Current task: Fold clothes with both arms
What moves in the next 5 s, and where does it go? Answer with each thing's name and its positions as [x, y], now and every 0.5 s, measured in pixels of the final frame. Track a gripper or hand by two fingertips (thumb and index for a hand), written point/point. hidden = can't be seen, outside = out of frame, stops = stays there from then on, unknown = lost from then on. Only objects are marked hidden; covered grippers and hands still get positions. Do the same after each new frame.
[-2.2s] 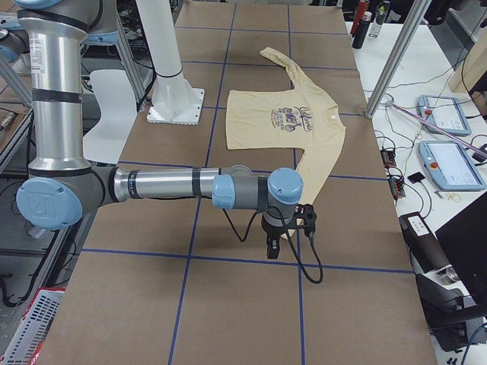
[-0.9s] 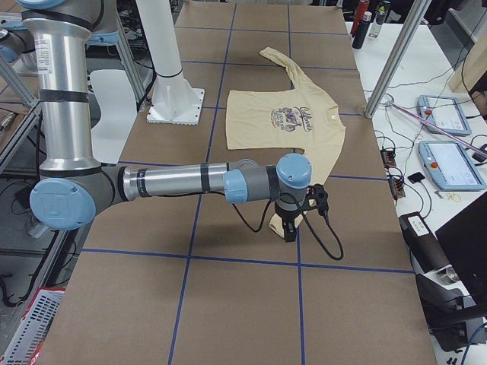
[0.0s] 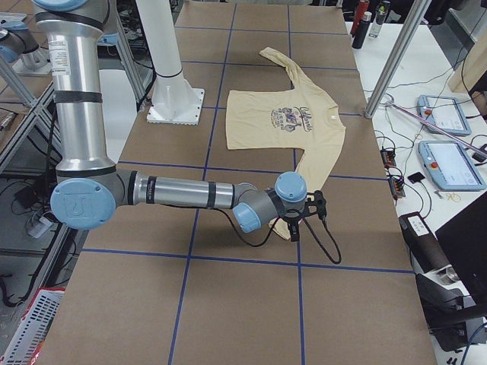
robot's right gripper: [290, 212]/[294, 235] [287, 211]/[289, 233] [282, 215]/[284, 236] [279, 215]/[280, 236] [278, 217]/[279, 237] [278, 219]/[279, 239] [278, 224]/[278, 237] [278, 225]/[278, 237] [279, 225]/[279, 233] [282, 224]/[282, 225] [294, 200]/[294, 201]

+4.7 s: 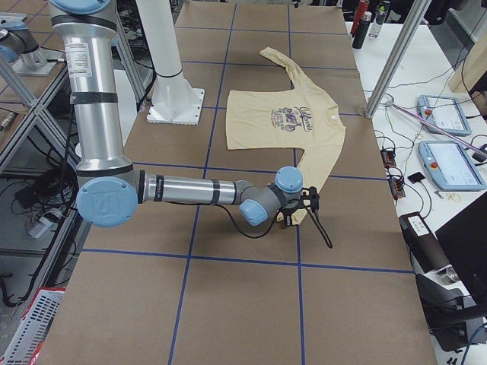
yellow long-sleeved shirt: [295, 125] [294, 123] [293, 121] [291, 119] [290, 116] stops
robot's left gripper: [299, 3]/[297, 9] [299, 4]/[296, 9] [298, 4]/[296, 9] [298, 4]/[296, 9] [298, 4]/[296, 10] [298, 4]/[296, 10] [298, 5]/[296, 10] [298, 5]/[296, 11] [298, 5]/[296, 11] [298, 6]/[297, 11] [290, 21]/[291, 25]
robot's right gripper: [286, 216]/[287, 217] [303, 180]/[303, 181] [311, 139]/[311, 140] [321, 100]/[321, 100] [326, 69]/[326, 69] [314, 67]/[314, 67] [302, 78]/[302, 78] [303, 75]/[303, 76] [311, 64]/[310, 69] [312, 58]/[307, 74] [309, 71]/[305, 87]

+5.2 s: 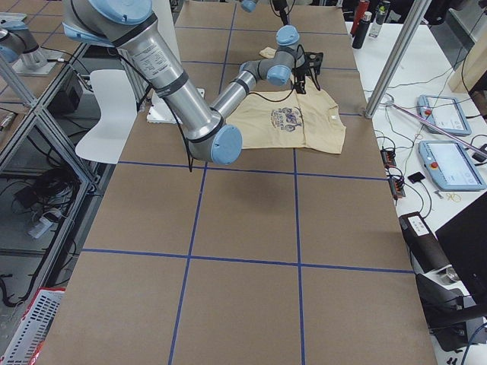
robot's left gripper: [285, 28]/[287, 33] [274, 43]/[277, 50] [271, 43]/[273, 51] [268, 46]/[271, 54] [267, 47]/[269, 55] [267, 48]/[269, 55] [267, 48]/[269, 55] [267, 48]/[268, 55] [267, 48]/[268, 54] [268, 51]/[268, 52] [265, 51]/[265, 51]
robot's right gripper: [308, 78]/[304, 95] [304, 98]/[303, 114] stops

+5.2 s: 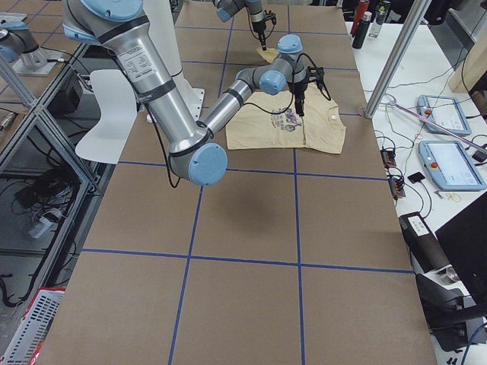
clear bottle with black cap: [378, 20] [379, 20] [379, 21] [379, 22] [388, 40] [396, 59] [405, 75] [407, 81] stops
metal reacher stick with green handle: [439, 128] [434, 95] [428, 63] [414, 55] [426, 72] [438, 90] [443, 103] [441, 110] [441, 117] [440, 124] [439, 133]
human hand: outside outside [469, 84]/[462, 90] [447, 72]/[441, 78] outside outside outside outside outside outside outside
robot's left gripper: [266, 51]/[266, 51] [285, 48]/[285, 48] [304, 39]/[304, 39] [305, 35]/[305, 35] [296, 42]/[296, 41] [302, 64]/[302, 64] [315, 76]/[315, 76] [305, 97]/[305, 97] [293, 110]/[293, 110] [295, 113]/[296, 113] [292, 113]/[298, 111]
robot's right gripper: [303, 100]/[302, 116] [302, 107]/[300, 123] [292, 131]/[292, 148] [288, 140]/[288, 156] [288, 142]/[288, 158] [288, 142]/[288, 158] stops

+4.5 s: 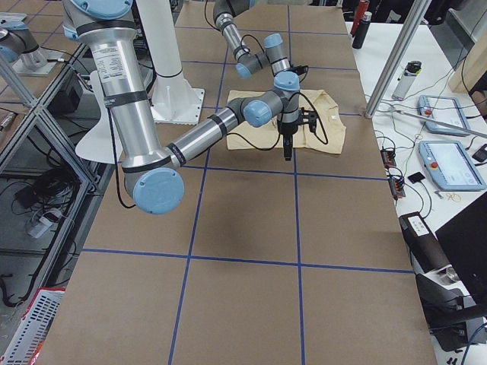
metal reacher stick with green handle: [440, 123] [439, 132] [438, 141] stops
robot's left gripper: [295, 113]/[296, 113] [293, 113]/[298, 111] [288, 108]/[298, 105] [281, 92]/[289, 90] [271, 77]/[277, 77] [266, 74]/[270, 74] [261, 78]/[265, 77] stops
robot's right gripper: [288, 144]/[288, 160] [289, 145]/[289, 161] [289, 146]/[289, 161] [287, 138]/[286, 154] [273, 130]/[271, 147] [250, 125]/[247, 143] [238, 128]/[235, 145] [237, 132]/[234, 149] [237, 136]/[234, 151] stops

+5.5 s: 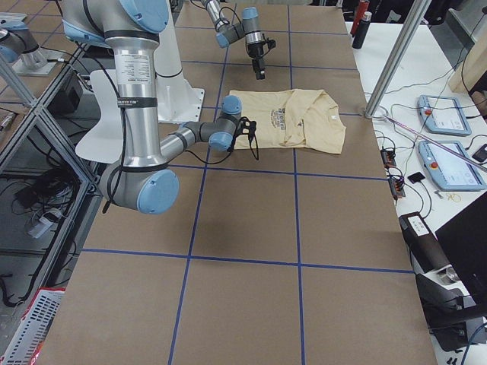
robot's left gripper: [259, 80]/[263, 80] [259, 80]/[263, 80] [259, 80]/[263, 80] [259, 80]/[262, 80] [246, 85]/[251, 87] [241, 87]/[245, 91] [240, 87]/[243, 93] [236, 90]/[238, 96] stops
robot's right gripper: [235, 138]/[232, 150] [235, 139]/[232, 150] [233, 143]/[233, 144] [232, 142]/[232, 142] stops

